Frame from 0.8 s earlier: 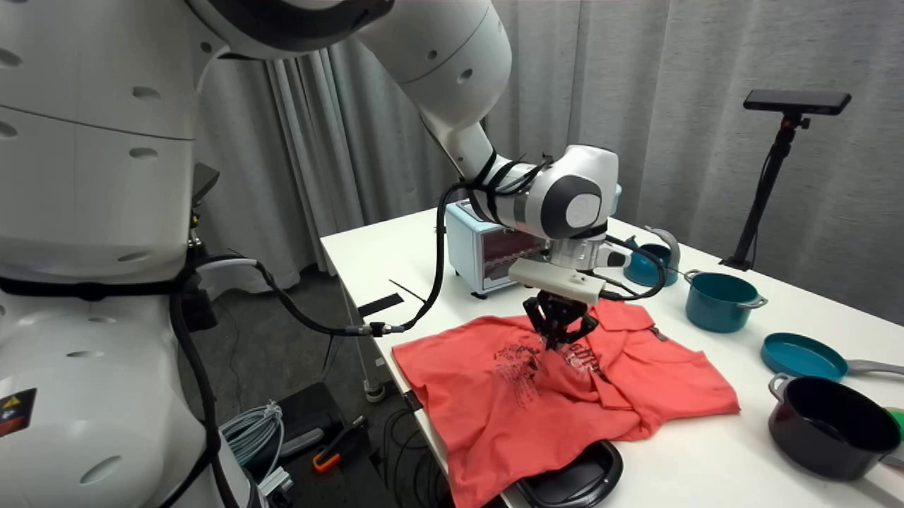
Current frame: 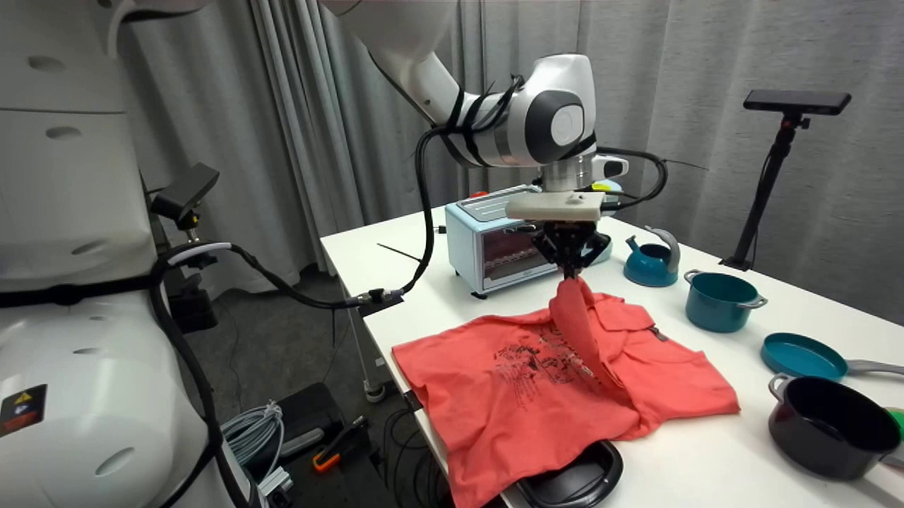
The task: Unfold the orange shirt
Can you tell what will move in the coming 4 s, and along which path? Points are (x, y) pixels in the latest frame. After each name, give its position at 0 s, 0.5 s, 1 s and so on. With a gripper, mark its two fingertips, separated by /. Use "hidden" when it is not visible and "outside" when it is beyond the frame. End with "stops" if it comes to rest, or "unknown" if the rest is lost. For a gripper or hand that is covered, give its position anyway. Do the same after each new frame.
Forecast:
gripper: (574, 285)/(571, 285) (574, 255)/(572, 255) (554, 233)/(551, 234) (532, 231)/(524, 232) (539, 231)/(507, 232) (554, 232)/(511, 234) (573, 246)/(526, 245) (590, 243)/(538, 242) (588, 244)/(535, 242)

